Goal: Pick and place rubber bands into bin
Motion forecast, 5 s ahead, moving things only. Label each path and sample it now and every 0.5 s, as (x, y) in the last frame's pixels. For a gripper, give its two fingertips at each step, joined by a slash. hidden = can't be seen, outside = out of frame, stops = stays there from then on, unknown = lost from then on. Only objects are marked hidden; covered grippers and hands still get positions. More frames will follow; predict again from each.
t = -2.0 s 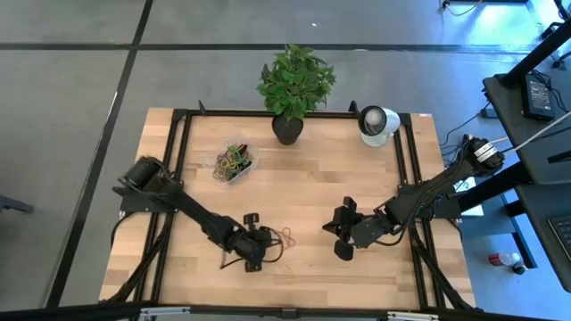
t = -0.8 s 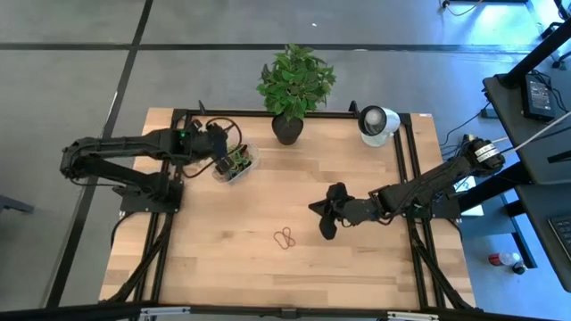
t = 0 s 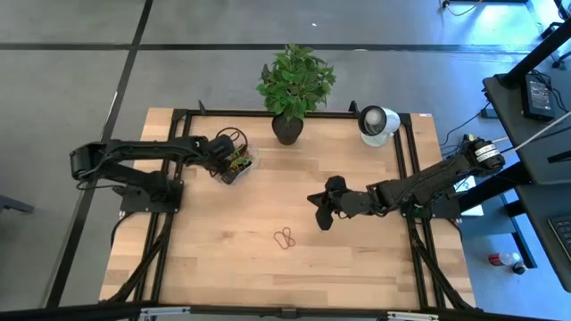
robot's left gripper: (227, 165)/(229, 167) (231, 156)/(237, 162) (232, 170)/(233, 171) (236, 200)/(236, 200) (227, 193)/(227, 193) (224, 192)/(224, 192) (225, 188)/(225, 188) stops
robot's right gripper: (307, 199)/(308, 198) (307, 199)/(308, 198) (307, 199)/(308, 198) (306, 195)/(307, 194) (304, 189)/(305, 188) (302, 192)/(302, 192) (301, 193)/(301, 192) (295, 203)/(295, 202) (293, 223)/(293, 219) (286, 234)/(286, 231) (272, 207)/(272, 207)

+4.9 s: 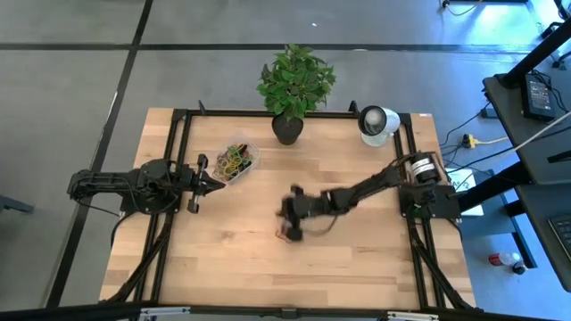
red rubber band: (284, 235) (282, 229) (282, 229) hidden hidden hidden hidden (239, 152) (239, 156) stops
robot's right gripper: (277, 218)/(277, 218) (268, 192)/(268, 191) (282, 225)/(282, 218) (281, 229)/(281, 227) (262, 191)/(262, 191) (246, 145)/(246, 145) (238, 149)/(238, 148) (239, 147)/(242, 141) (235, 161)/(238, 154) (240, 186)/(241, 185) (253, 212)/(253, 211)

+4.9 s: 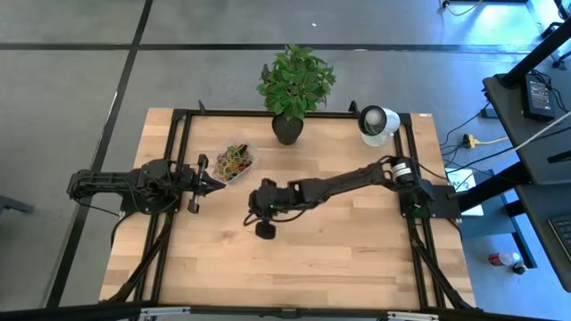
robot's right gripper: (249, 213)/(249, 213) (272, 208)/(272, 208) (326, 201)/(326, 201) (351, 196)/(351, 196) (362, 190)/(362, 190) (358, 185)/(358, 185) stops

